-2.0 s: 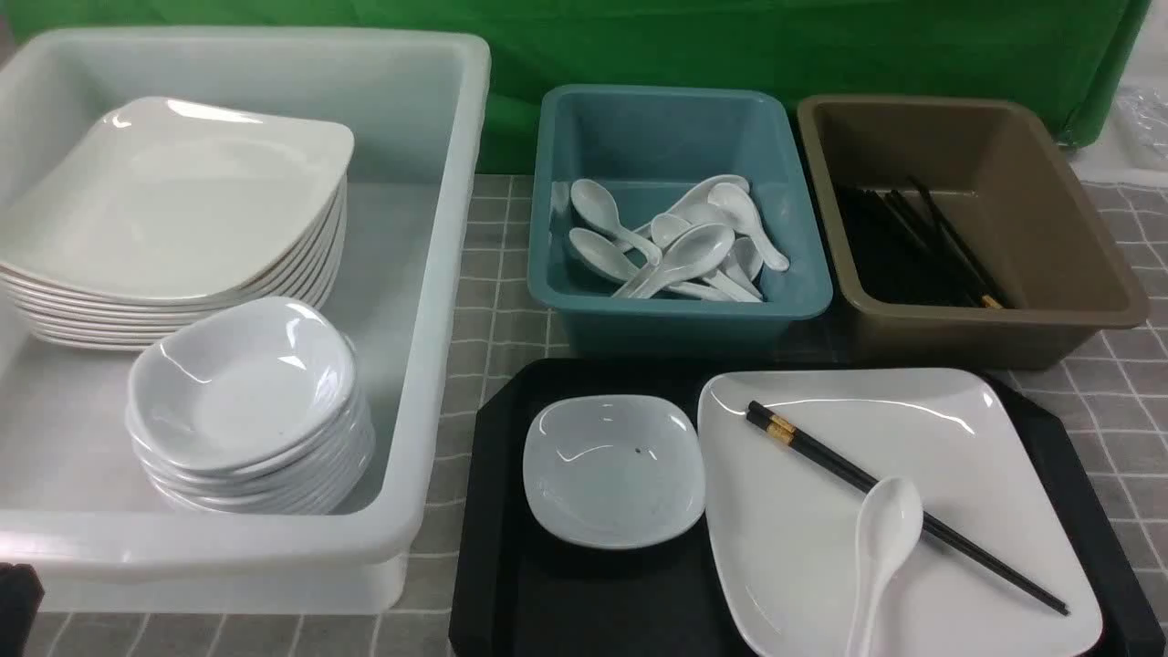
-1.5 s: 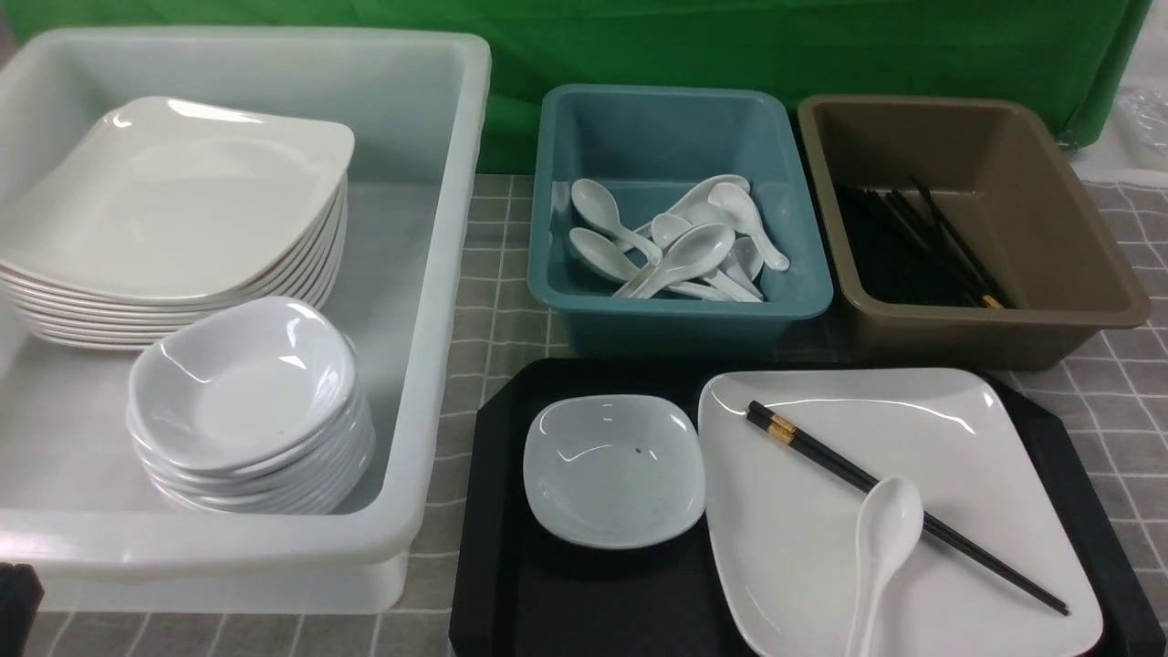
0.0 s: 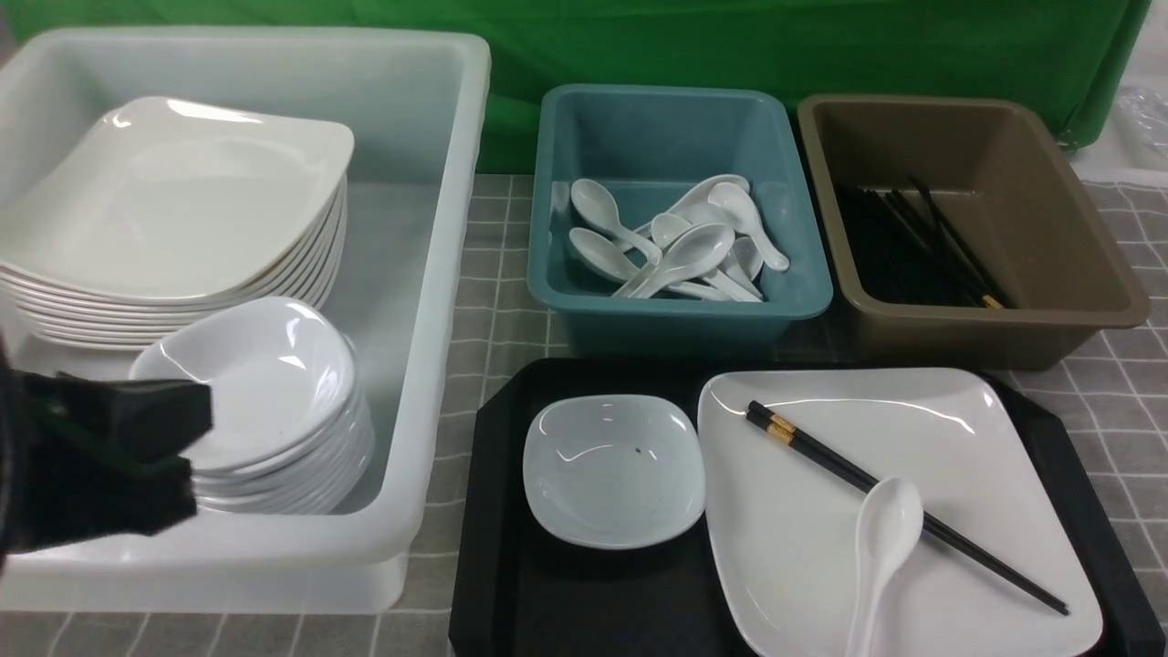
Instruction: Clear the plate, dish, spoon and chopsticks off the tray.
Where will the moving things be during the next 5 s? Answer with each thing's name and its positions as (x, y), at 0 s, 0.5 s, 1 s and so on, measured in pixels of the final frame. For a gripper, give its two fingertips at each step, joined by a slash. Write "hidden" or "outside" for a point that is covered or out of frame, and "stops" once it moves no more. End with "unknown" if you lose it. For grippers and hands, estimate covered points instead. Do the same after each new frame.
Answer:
black chopsticks with gold bands: (907, 509) (907, 509) (907, 509) (907, 509) (907, 509) (909, 510) (925, 502) (967, 424) (955, 242) (949, 155) (941, 202)
robot's left gripper: (197, 408)/(199, 409) (308, 461)/(310, 462) (327, 462)/(329, 463) (258, 455)/(259, 456) (260, 491)/(261, 493) (259, 489)/(261, 491) (257, 480)/(258, 482) (235, 406)/(236, 408) (199, 325)/(200, 326) (195, 321)/(197, 322) (206, 344)/(208, 345)
robot's right gripper: outside outside (1122, 514)/(1150, 503) (860, 472)/(907, 436) (829, 488)/(872, 455) (835, 491)/(862, 468) (860, 469)/(872, 457) (897, 414)/(908, 396) (932, 182)/(950, 177) (937, 113)/(955, 117) (979, 120)/(1006, 125)

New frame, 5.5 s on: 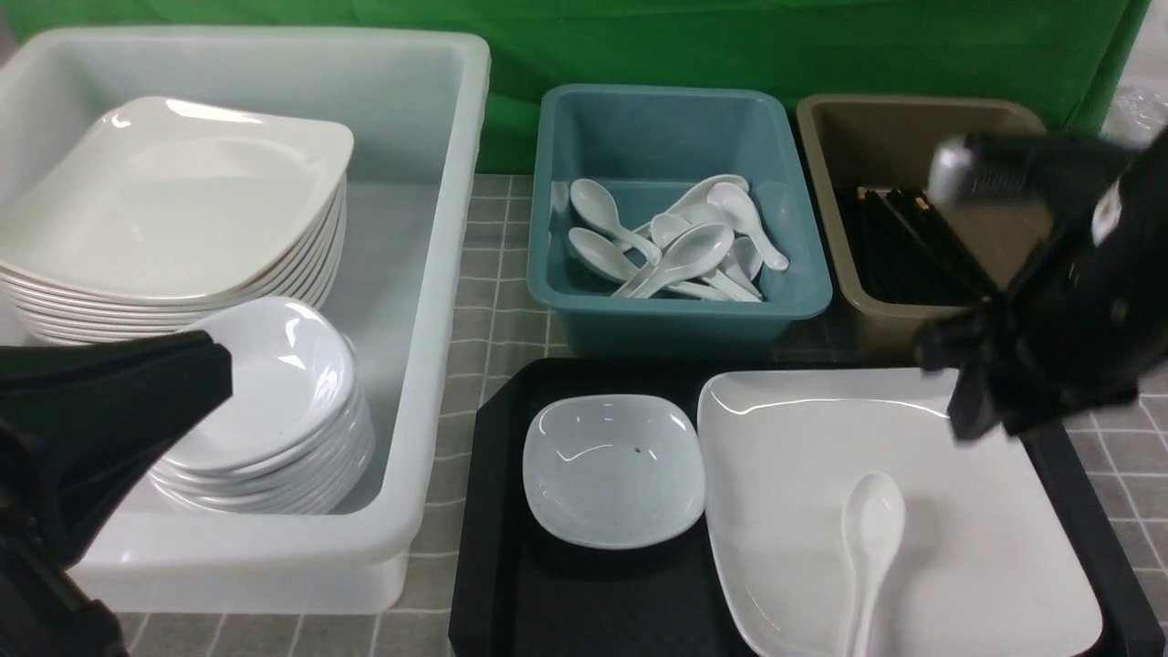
white soup spoon: (871, 562) (877, 568) (867, 535) (731, 280) (652, 230) (637, 237) stops
large white square plate: (892, 515) (892, 515) (892, 515) (892, 515) (892, 515) (892, 515) (892, 515) (891, 512) (890, 507) (897, 497) (519, 124)
robot's left gripper: (214, 367)/(216, 368) (214, 367)/(216, 368) (212, 367)/(213, 369) (207, 368)/(209, 369) (205, 384)/(206, 386) (230, 428)/(231, 430) (232, 431)/(234, 433) (233, 432)/(234, 433) (233, 431)/(234, 433) (231, 427)/(233, 428) outside
robot's right gripper: (964, 397)/(1012, 395) (840, 597)/(912, 603) (858, 567)/(881, 565) (712, 121)/(730, 120) (756, 161)/(797, 155) (773, 646)/(824, 590) outside/(778, 602) (731, 649)/(776, 602) (764, 632)/(779, 610) (830, 535)/(839, 526) (581, 172)/(589, 156)

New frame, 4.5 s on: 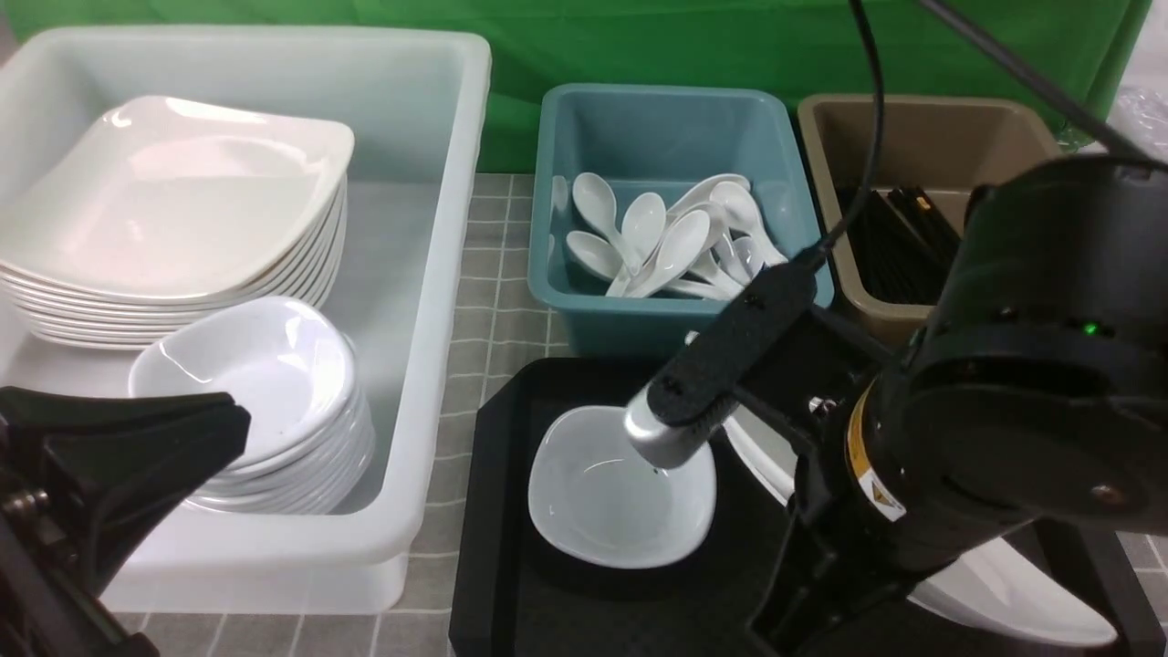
large white square plate: (898, 496) (492, 98) (188, 114) (174, 139) (167, 171) (165, 186) stops
robot's left gripper: (231, 427)/(232, 428) outside outside outside outside outside outside (239, 454)/(240, 456) (630, 578)/(631, 582) (683, 522)/(724, 579) (681, 525)/(698, 549)
robot's right gripper: (828, 533)/(836, 523) (550, 139)/(558, 123) (200, 148)/(198, 134) (226, 225)/(224, 215) (207, 243)/(208, 203) (218, 227)/(243, 160) (444, 103)/(446, 98) (841, 192)/(844, 188) outside outside outside

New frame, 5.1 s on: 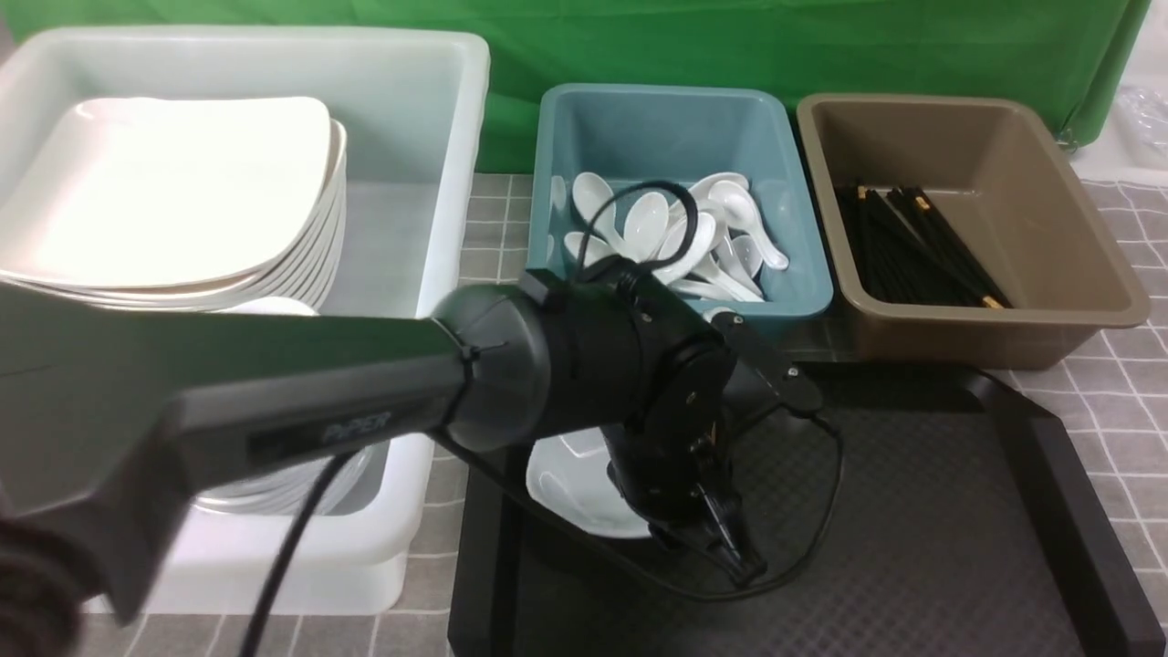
small white dish: (617, 467) (522, 329) (351, 323) (222, 355) (230, 369) (237, 381) stops
robot's left gripper: (683, 529)/(699, 551) (700, 422)/(704, 428) (276, 341)/(280, 345) (275, 373)/(280, 380) (260, 355)/(324, 424) (218, 252)/(222, 255) (191, 340)/(194, 342) (226, 427)/(229, 428) (234, 450)/(236, 452) stops

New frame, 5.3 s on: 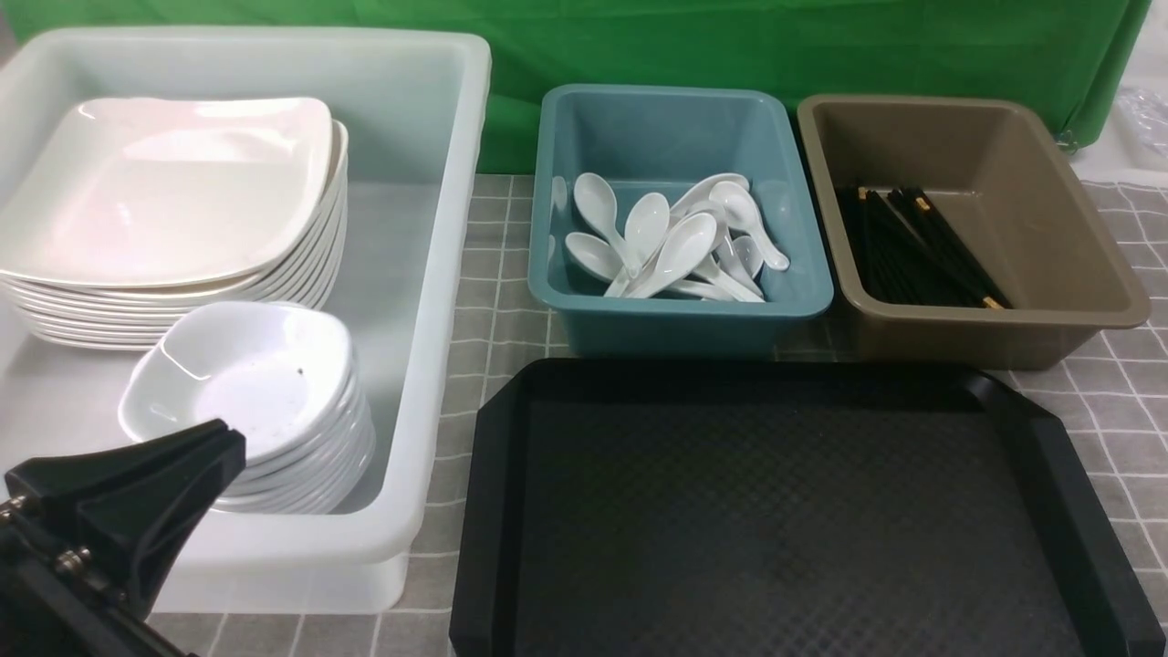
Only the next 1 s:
robot's left gripper: (233, 451)/(236, 453) outside outside

